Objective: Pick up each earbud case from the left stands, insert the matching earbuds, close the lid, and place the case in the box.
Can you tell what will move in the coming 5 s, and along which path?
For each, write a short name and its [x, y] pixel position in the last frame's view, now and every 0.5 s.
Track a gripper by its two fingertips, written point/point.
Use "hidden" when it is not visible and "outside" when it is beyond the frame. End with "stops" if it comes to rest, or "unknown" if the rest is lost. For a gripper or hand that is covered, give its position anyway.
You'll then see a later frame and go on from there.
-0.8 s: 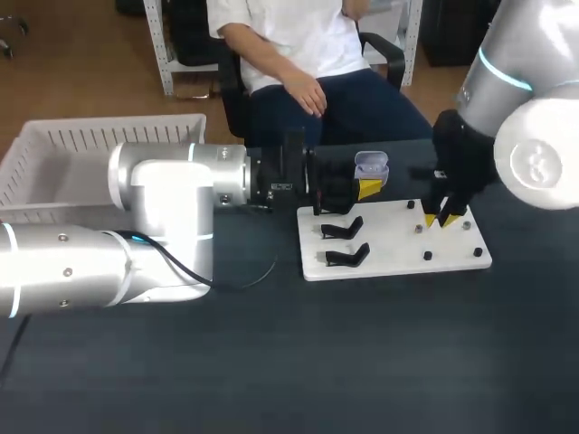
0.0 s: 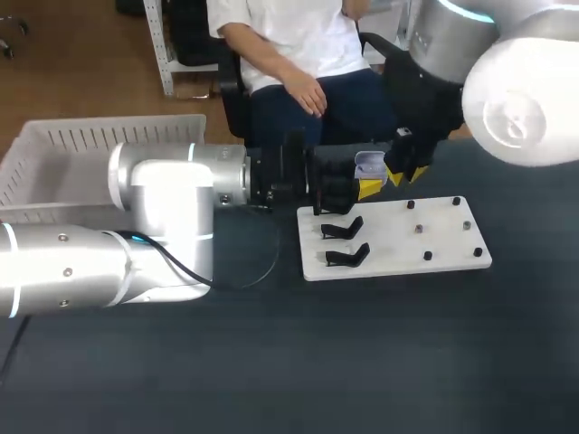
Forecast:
lavender earbud: [404, 181] [378, 171] [374, 169] [377, 171] [375, 170] stops
robot's right gripper: [398, 180]/[407, 177] [373, 171]/[382, 167] [369, 169]/[378, 166] [372, 171]/[381, 168] [370, 168]/[379, 165] [365, 167]/[374, 163] [365, 169]/[374, 166] stops

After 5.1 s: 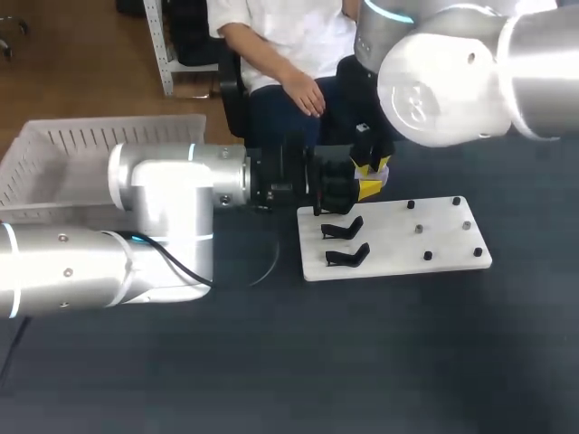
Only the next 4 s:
lavender earbud case: [372, 171] [373, 171] [372, 171] [372, 171] [372, 171] [372, 171] [372, 171] [299, 122] [209, 116]
robot's left gripper: [377, 174]/[379, 184] [378, 173]/[380, 183] [378, 173]/[380, 183] [377, 173]/[379, 183] [377, 173]/[379, 183] [377, 173]/[379, 183] [376, 170]/[378, 180] [303, 120]/[306, 130] [212, 114]/[217, 123]
robot's right gripper: [366, 173]/[375, 169] [361, 174]/[377, 168] [359, 170]/[378, 162] [363, 132]/[386, 125] [372, 150]/[392, 146] [373, 158]/[396, 153] [402, 147]/[429, 142] [412, 156]/[469, 151] [415, 170]/[473, 170]

